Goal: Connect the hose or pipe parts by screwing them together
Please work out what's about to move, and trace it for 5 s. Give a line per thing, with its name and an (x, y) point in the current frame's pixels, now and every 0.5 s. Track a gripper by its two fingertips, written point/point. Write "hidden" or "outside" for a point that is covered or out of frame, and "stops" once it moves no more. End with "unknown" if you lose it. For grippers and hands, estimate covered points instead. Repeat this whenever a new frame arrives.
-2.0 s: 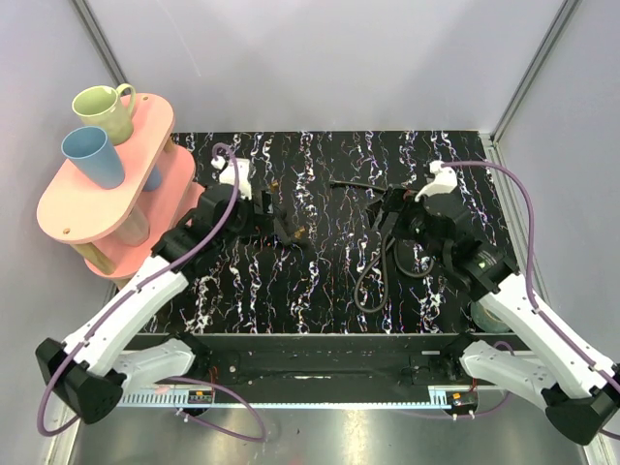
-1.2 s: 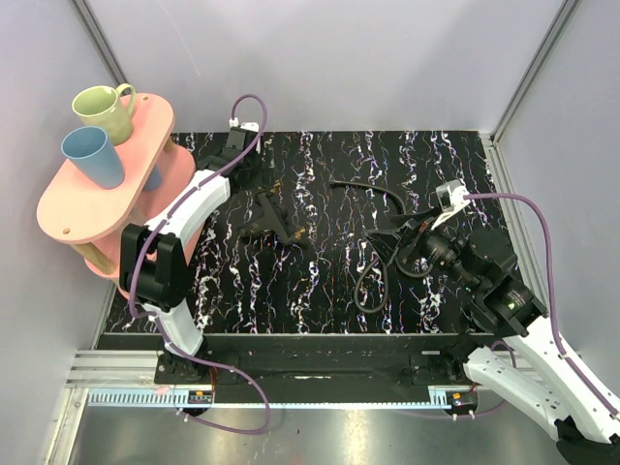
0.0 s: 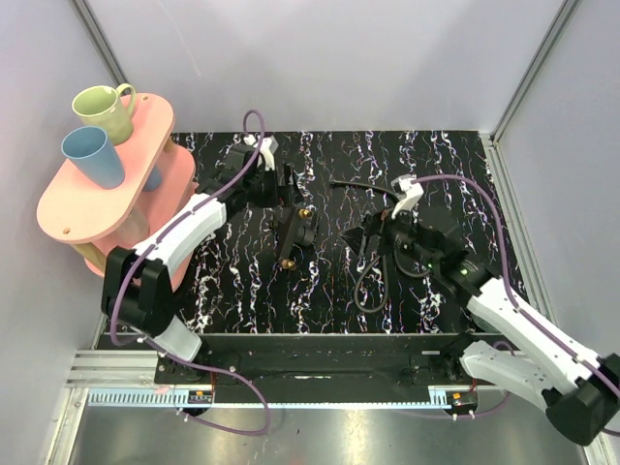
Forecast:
dark faucet body with brass fittings: (295, 233) (295, 233) (295, 233) (292, 233) (300, 233) (317, 231) (317, 230) (315, 223) (300, 242) (310, 258) (307, 258)
left gripper: (300, 203)/(294, 175) (261, 219)/(256, 190) (245, 244)/(240, 214) (247, 245)/(240, 217) (245, 246)/(238, 217) (239, 244)/(231, 215) (236, 244)/(228, 215) (231, 240)/(217, 208) (228, 238)/(214, 205) (234, 241)/(222, 210) (272, 239)/(267, 208)
right gripper: (359, 256)/(341, 235) (328, 227)/(322, 203) (302, 209)/(294, 195) (299, 220)/(294, 207) (304, 222)/(298, 210) (318, 223)/(311, 212) (319, 227)/(314, 215) (316, 227)/(313, 216) (299, 257)/(295, 242) (305, 269)/(300, 254) (333, 275)/(329, 253)

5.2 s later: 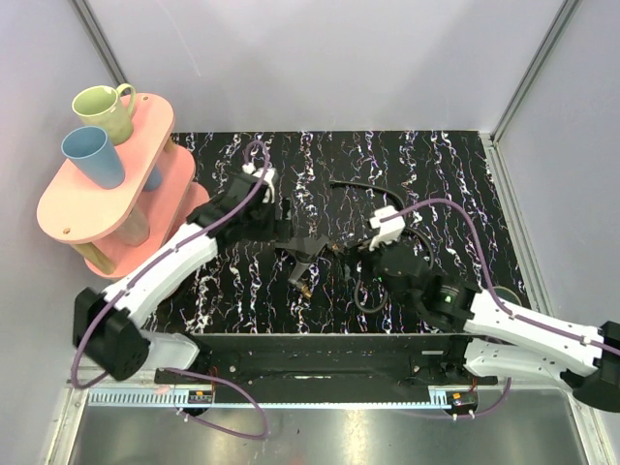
dark faucet body with brass fittings: (306, 258) (306, 258) (306, 260) (303, 258) (294, 245) (289, 236) stops
left gripper: (290, 238)/(288, 206) (298, 243)/(300, 214) (295, 253)/(300, 237) (294, 253)/(299, 245) (281, 238)/(290, 229) (272, 225)/(280, 208) (271, 224)/(271, 195) (269, 229)/(267, 199) (266, 234)/(264, 203) (263, 238)/(261, 206) (263, 239)/(260, 206)
right gripper: (347, 277)/(342, 253) (356, 279)/(351, 254) (346, 280)/(340, 255) (362, 237)/(349, 226) (385, 225)/(374, 216) (400, 223)/(392, 215) (398, 220)/(391, 215) (393, 208)/(387, 201) (386, 201)/(382, 187) (378, 207)/(373, 191) (370, 223)/(360, 216)

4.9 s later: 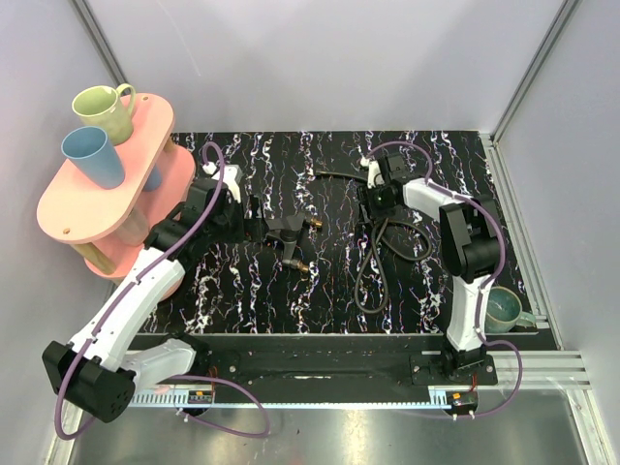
dark flexible hose: (380, 238) (375, 239) (356, 241) (356, 241) (356, 241) (356, 241) (355, 241) (353, 240) (358, 236) (370, 232) (373, 233)
left gripper: (263, 239)/(260, 206) (270, 235)/(268, 207) (300, 224)/(301, 210) (311, 229)/(313, 217) (313, 230)/(317, 221) (313, 231)/(317, 224) (314, 226)/(316, 222) (311, 210)/(313, 206) (299, 195)/(301, 189) (292, 206)/(295, 198) (301, 223)/(304, 217)
right gripper: (370, 223)/(360, 215) (357, 225)/(351, 220) (316, 228)/(315, 222) (317, 233)/(316, 227) (318, 234)/(317, 229) (319, 235)/(318, 230) (320, 244)/(320, 233) (329, 258)/(329, 239) (367, 232)/(359, 219) (395, 197)/(389, 185) (341, 217)/(345, 199)

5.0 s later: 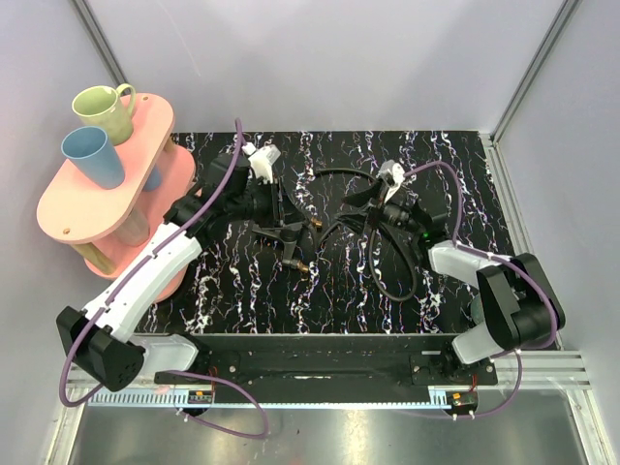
dark faucet body with brass fittings: (289, 236) (289, 236) (289, 236) (289, 236) (289, 236) (289, 236) (289, 236) (289, 236) (289, 236) (293, 231) (298, 223)
left gripper: (301, 224)/(304, 218) (308, 228)/(310, 222) (309, 228)/(311, 222) (310, 229)/(312, 224) (312, 230)/(314, 225) (313, 231)/(315, 225) (312, 232)/(315, 221) (286, 247)/(294, 231) (285, 252)/(291, 237) (289, 215)/(291, 194) (301, 181)/(301, 154)
right gripper: (337, 219)/(342, 200) (316, 239)/(316, 222) (314, 240)/(314, 223) (313, 238)/(313, 225) (313, 237)/(313, 228) (314, 235)/(314, 230) (314, 234)/(314, 230) (328, 237)/(328, 232) (340, 238)/(340, 232) (344, 240)/(344, 234) (345, 239)/(345, 233)

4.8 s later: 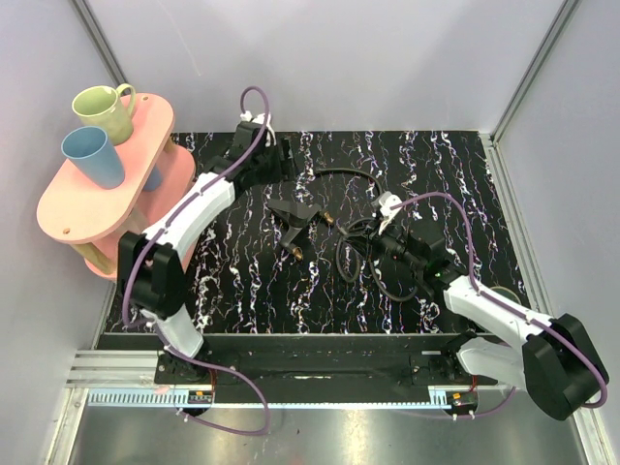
dark faucet body with brass fittings: (298, 223) (298, 223) (298, 223) (298, 223) (298, 223) (296, 227) (283, 235) (276, 238) (271, 244) (266, 254) (265, 257)
left gripper: (291, 177)/(289, 148) (316, 188)/(320, 162) (308, 215)/(324, 198) (300, 223)/(319, 213) (302, 222)/(318, 215) (301, 218)/(312, 215) (290, 227)/(300, 226) (283, 230)/(292, 230) (277, 234)/(287, 235) (272, 241)/(282, 242) (270, 243)/(281, 244)
right gripper: (344, 240)/(344, 234) (345, 237)/(346, 231) (348, 236)/(349, 230) (349, 235)/(350, 230) (349, 235)/(350, 230) (349, 235)/(350, 230) (350, 240)/(350, 234) (350, 240)/(351, 235) (346, 242)/(347, 236) (335, 245)/(336, 239) (318, 251)/(319, 245)

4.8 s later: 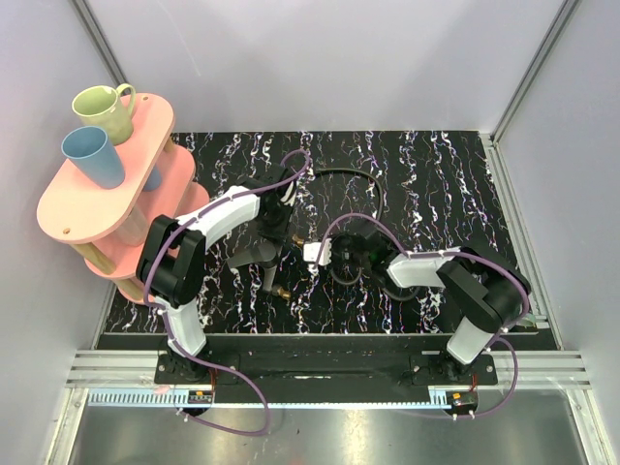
right gripper: (321, 251)/(322, 245) (313, 250)/(314, 244) (309, 249)/(310, 243) stops

